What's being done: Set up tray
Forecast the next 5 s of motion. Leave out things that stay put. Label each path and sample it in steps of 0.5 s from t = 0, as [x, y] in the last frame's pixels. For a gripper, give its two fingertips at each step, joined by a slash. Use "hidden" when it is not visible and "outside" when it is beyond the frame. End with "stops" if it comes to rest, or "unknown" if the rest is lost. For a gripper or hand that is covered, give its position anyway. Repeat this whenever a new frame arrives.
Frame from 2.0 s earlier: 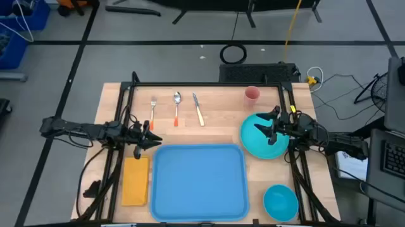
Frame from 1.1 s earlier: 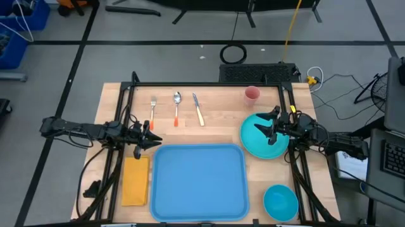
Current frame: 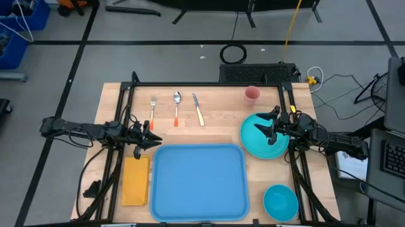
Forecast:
robot's left gripper: [163, 139]/[162, 143] [163, 139]/[162, 143] [163, 139]/[162, 143] [163, 133]/[163, 136] [162, 125]/[163, 129] stops
robot's right gripper: [253, 125]/[255, 116] [253, 125]/[255, 116] [253, 125]/[255, 116] [253, 125]/[255, 116] [254, 122]/[256, 114] [268, 97]/[274, 92] [262, 85]/[271, 81] [262, 85]/[272, 82] [260, 81]/[270, 77] [259, 86]/[267, 84] [256, 90]/[264, 88]

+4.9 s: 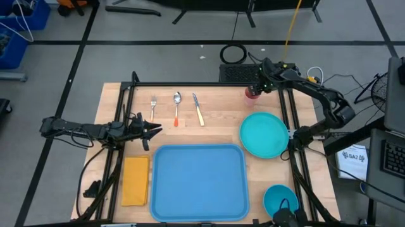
pink cup: [252, 96] [252, 96] [245, 99] [229, 122] [230, 146] [231, 152] stops
robot's right gripper: [256, 90]/[264, 87] [256, 90]/[260, 89] [250, 86]/[250, 86] [233, 119]/[233, 119] [233, 143]/[233, 143] [235, 145]/[235, 144] [236, 144]/[239, 139] [267, 116]/[271, 113] [276, 120]/[281, 118] [273, 118]/[278, 117] [269, 119]/[273, 118]

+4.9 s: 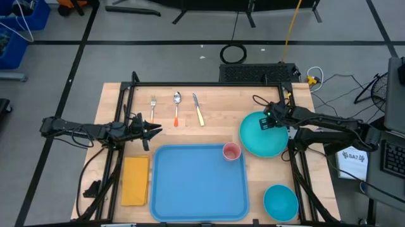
teal plate: [264, 134] [264, 134] [264, 134] [264, 134] [261, 136] [256, 127] [241, 121] [227, 114] [223, 140] [213, 180] [206, 199]
robot's right gripper: [269, 120]/[274, 119] [268, 115]/[272, 114] [272, 113]/[277, 112] [276, 117]/[281, 116] [276, 125]/[281, 125] [274, 126]/[276, 126] [260, 112]/[260, 112] [245, 101]/[245, 101] [233, 115]/[233, 115] [218, 157]/[218, 157] [214, 171]/[214, 171]

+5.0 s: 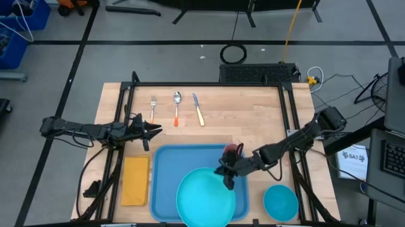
teal plate: [206, 199] [206, 195] [206, 197] [212, 200] [221, 202] [225, 197] [225, 193] [222, 193] [220, 192] stops
robot's right gripper: [214, 171]/[214, 171] [216, 167]/[216, 167] [212, 168]/[212, 168] [228, 170]/[228, 170] [234, 180]/[234, 180] [242, 175]/[242, 175] [242, 170]/[242, 170] [238, 172]/[238, 172] [236, 174]/[238, 171] [242, 181]/[245, 178] [270, 185]/[273, 183]

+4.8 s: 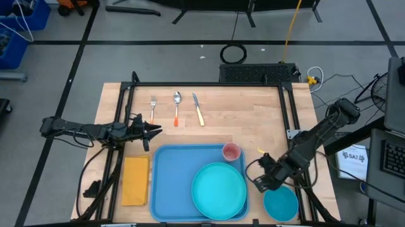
turquoise bowl: [280, 202] [280, 202] [280, 201] [277, 196] [275, 190] [268, 182] [263, 178] [263, 178] [263, 178] [261, 177] [256, 176]
robot's right gripper: [264, 185]/[267, 183] [274, 188]/[277, 185] [275, 204]/[275, 203] [272, 193]/[272, 193] [261, 181]/[261, 181] [253, 169]/[253, 169] [258, 168]/[258, 168] [270, 164]/[270, 163] [272, 166]/[276, 164] [273, 168]/[276, 166] [272, 167]/[272, 167]

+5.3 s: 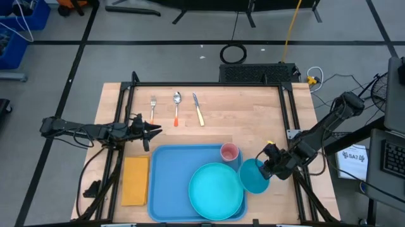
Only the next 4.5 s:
pink cup: [229, 152] [229, 152] [229, 152] [232, 153] [237, 153] stops
teal plate: [216, 192] [216, 192] [216, 192] [221, 192] [226, 192] stops
turquoise bowl: [253, 176] [236, 182] [228, 192] [237, 190] [242, 190] [239, 192] [236, 194] [234, 195] stops
blue tray: [197, 183] [197, 183] [197, 183] [201, 183] [205, 183] stops
robot's right gripper: [262, 168]/[262, 167] [238, 171]/[238, 171] [232, 181]/[232, 181] [246, 178]/[246, 178] [252, 179]/[252, 179] [241, 179]/[241, 179] [235, 178]/[235, 178] [239, 182]/[240, 181] [239, 183]/[242, 179] [248, 154]/[249, 149]

